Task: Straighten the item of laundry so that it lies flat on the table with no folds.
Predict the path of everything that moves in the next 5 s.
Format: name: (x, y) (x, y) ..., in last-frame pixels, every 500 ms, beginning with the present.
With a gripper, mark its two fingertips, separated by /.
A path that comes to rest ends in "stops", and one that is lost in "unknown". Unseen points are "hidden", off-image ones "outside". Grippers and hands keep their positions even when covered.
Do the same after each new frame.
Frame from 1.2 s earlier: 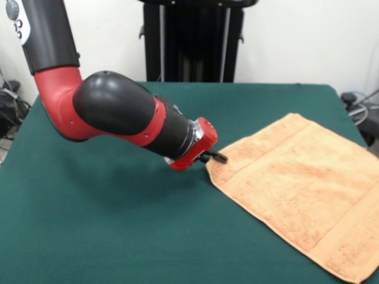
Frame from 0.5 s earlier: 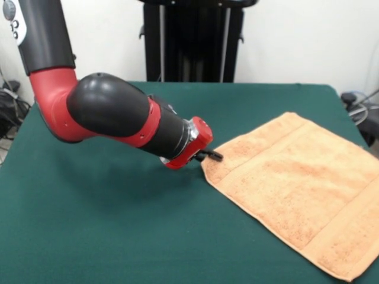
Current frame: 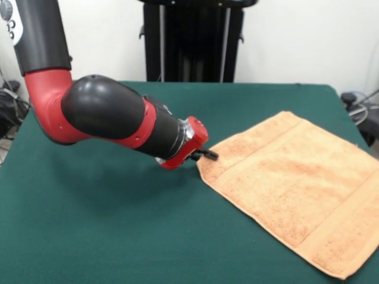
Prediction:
orange towel: (305, 185) (300, 183) (295, 182) (288, 181) (282, 180) (277, 179) (274, 179) (268, 179) (262, 179) (256, 179) (245, 180)
gripper: (214, 160)/(214, 160) (208, 161)/(208, 161) (204, 161)/(204, 161) (196, 162)/(196, 162) (187, 163)/(187, 163) (181, 165)/(181, 165) (178, 166)/(178, 166) (172, 168)/(172, 168) (166, 170)/(166, 170) (158, 176)/(158, 176) (147, 180)/(147, 180)

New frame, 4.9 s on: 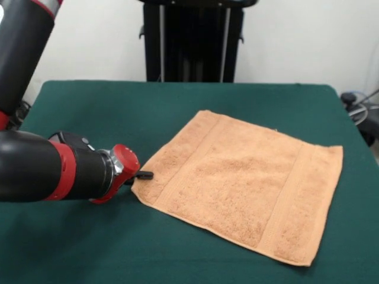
orange towel: (246, 180) (239, 180) (236, 181) stops
gripper: (149, 179)/(149, 179) (142, 181)/(142, 181) (136, 183)/(136, 183) (136, 183)/(136, 183) (138, 180)/(135, 183) (136, 174)/(123, 189) (136, 175)/(122, 190) (141, 173)/(126, 189) (171, 166)/(153, 185) (200, 156)/(182, 177) (207, 141)/(189, 162)

